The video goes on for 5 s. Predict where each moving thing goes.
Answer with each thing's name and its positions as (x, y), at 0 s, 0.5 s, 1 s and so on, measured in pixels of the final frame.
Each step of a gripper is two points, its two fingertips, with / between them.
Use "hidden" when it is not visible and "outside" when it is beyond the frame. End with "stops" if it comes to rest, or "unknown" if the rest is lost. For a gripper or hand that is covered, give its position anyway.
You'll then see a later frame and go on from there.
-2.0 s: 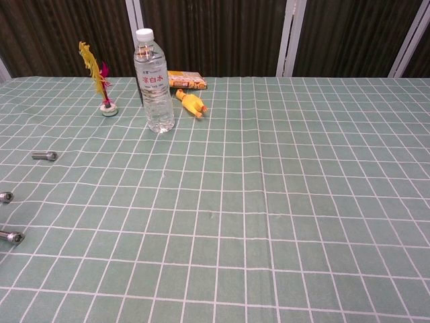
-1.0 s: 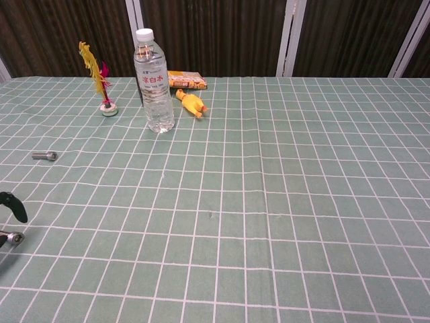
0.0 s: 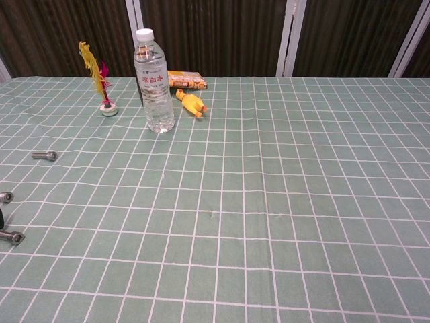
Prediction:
silver socket-head bolt: (10, 237) (10, 237) (12, 236) (16, 237) (24, 236) stops
gripper: (1, 227)/(0, 242) (2, 230)/(0, 240) (0, 227)/(0, 237) (4, 224)/(0, 234) (19, 220)/(3, 234) outside outside outside outside outside outside

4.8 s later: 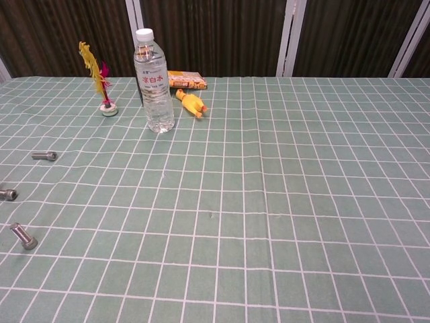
silver socket-head bolt: (5, 194) (10, 192) (16, 190) stops
gripper: outside outside (8, 179)/(1, 189) (10, 163)/(1, 176) (12, 138)/(6, 149) (32, 140)/(24, 148) (42, 149)/(36, 155) (42, 153)/(38, 159) (40, 154)/(37, 161) (37, 151)/(36, 158) (44, 146)/(42, 153)

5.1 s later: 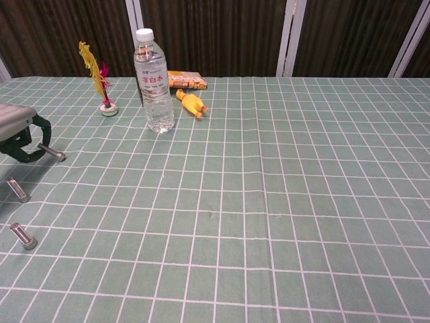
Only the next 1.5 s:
gripper: (46, 145)/(44, 151) (49, 145)/(46, 152) (55, 142)/(49, 151) (61, 137)/(50, 150)

